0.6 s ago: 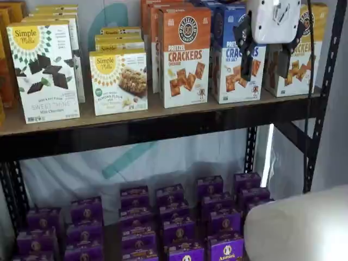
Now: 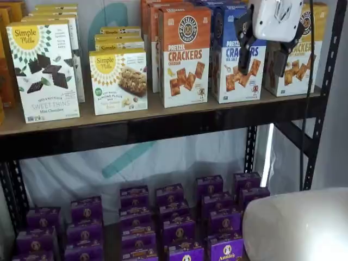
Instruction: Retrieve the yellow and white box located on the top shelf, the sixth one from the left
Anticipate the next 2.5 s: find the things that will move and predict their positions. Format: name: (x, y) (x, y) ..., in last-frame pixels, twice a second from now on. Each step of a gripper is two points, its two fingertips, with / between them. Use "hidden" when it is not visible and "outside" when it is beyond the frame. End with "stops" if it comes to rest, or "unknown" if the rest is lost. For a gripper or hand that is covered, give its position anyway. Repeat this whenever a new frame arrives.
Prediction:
robot gripper: (245, 74)/(278, 76) (252, 78)/(286, 74) (260, 88)/(291, 80) (266, 85)/(296, 78) (275, 75)/(302, 69) (279, 69)/(306, 64)

